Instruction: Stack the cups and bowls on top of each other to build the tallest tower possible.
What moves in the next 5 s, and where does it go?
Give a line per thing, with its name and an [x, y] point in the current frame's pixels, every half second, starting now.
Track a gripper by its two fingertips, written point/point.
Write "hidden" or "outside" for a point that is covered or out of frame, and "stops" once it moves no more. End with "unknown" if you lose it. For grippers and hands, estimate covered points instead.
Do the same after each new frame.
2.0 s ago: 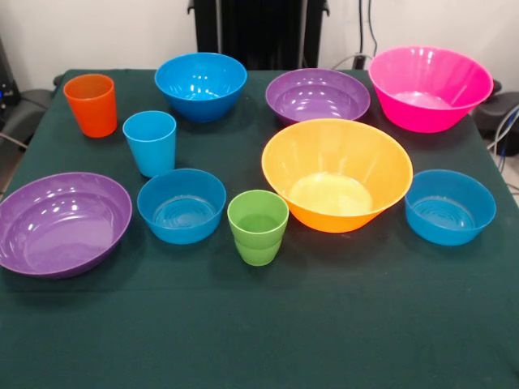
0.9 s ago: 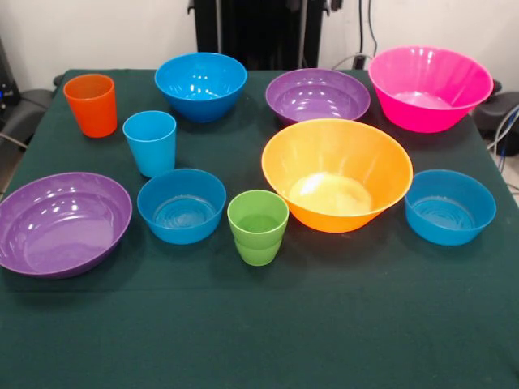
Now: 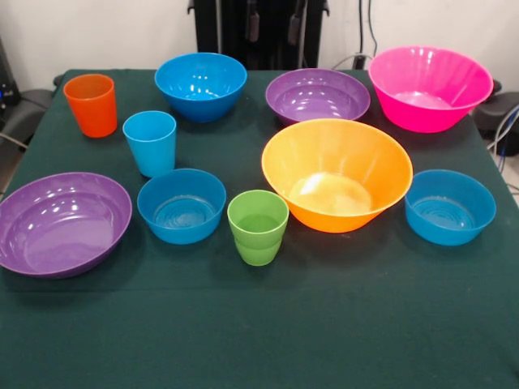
gripper: [291, 39]/[261, 38] [253, 67]/[222, 65] [232, 91]/[201, 90] [241, 106]/[211, 106] [253, 121]/[223, 124] [253, 137]/[222, 140] [244, 154]/[213, 158] [236, 169]/[205, 173] [236, 172]/[206, 176] [230, 170]/[199, 174] [231, 169]/[200, 173]

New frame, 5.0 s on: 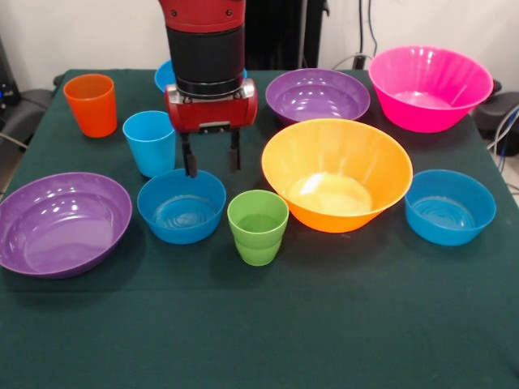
gripper: [232, 169]/[201, 173] [244, 165]/[212, 169] [260, 146]/[227, 150] [271, 140]/[239, 144] [273, 139]/[241, 144] [270, 139]/[238, 143] [271, 142]/[239, 147] [272, 146]/[240, 152] [275, 147]/[244, 153] [275, 146]/[243, 152] [265, 133]/[233, 139]

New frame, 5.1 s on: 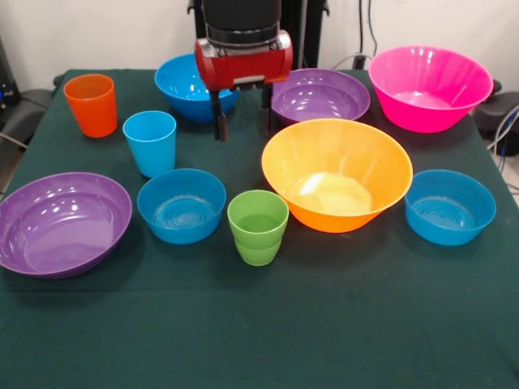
gripper: [264, 132]/[232, 137] [259, 122]/[226, 127] [263, 122]/[231, 127] [253, 110]/[220, 115] [217, 98]/[186, 103] [219, 101]/[192, 107] [225, 97]/[198, 104] [220, 94]/[193, 101] [208, 88]/[180, 94] [203, 90]/[174, 95] [207, 98]/[180, 104]

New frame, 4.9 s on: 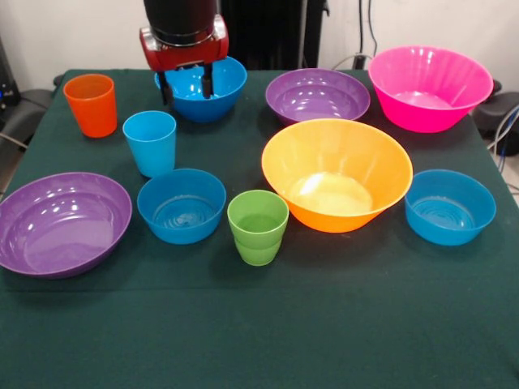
gripper: [206, 96]/[177, 101] [211, 104]/[184, 110] [215, 107]/[191, 113] [203, 103]/[178, 107] [178, 92]/[151, 94] [174, 93]/[147, 95] [172, 105]/[145, 107] [175, 107]/[147, 109] [180, 109]/[152, 111] [186, 114]/[159, 117] [198, 118]/[172, 122]

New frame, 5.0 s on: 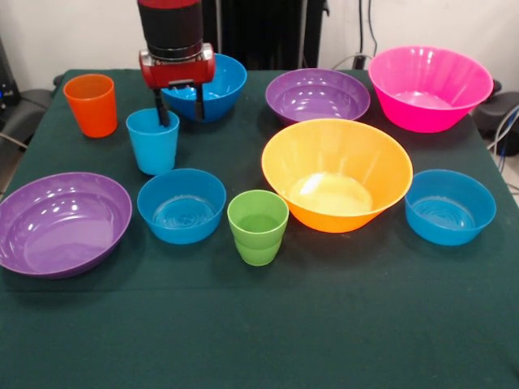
blue plastic cup: [153, 141] [167, 132] [172, 129] [166, 130] [160, 130] [157, 130] [161, 134] [162, 136] [169, 128] [177, 124] [185, 127]
gripper: [198, 118]/[172, 122] [210, 121]/[185, 125] [213, 120]/[189, 125] [197, 115]/[171, 118] [187, 111]/[161, 113] [186, 115]/[159, 118] [187, 125]/[187, 125] [187, 126]/[187, 126] [194, 117]/[194, 117] [204, 110]/[204, 110] [212, 112]/[212, 112]

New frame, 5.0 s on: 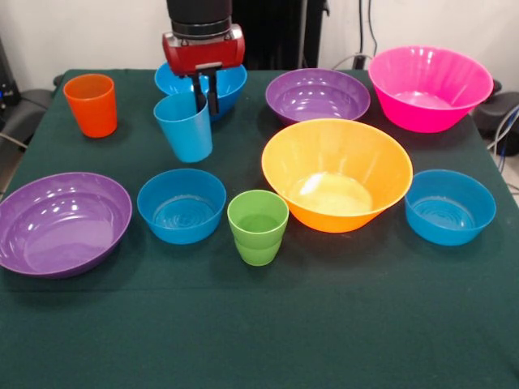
blue plastic cup: [185, 127] [195, 129] [199, 130] [203, 131] [206, 131] [215, 134] [217, 135] [222, 135] [230, 138] [230, 144] [218, 151]
gripper: [211, 112]/[211, 112] [221, 115]/[221, 115] [225, 116]/[225, 116] [229, 116]/[229, 116] [231, 116]/[231, 116] [239, 119]/[239, 119] [241, 120]/[241, 120] [246, 120]/[246, 120] [254, 123]/[254, 123] [254, 128]/[254, 128] [244, 135]/[244, 135]

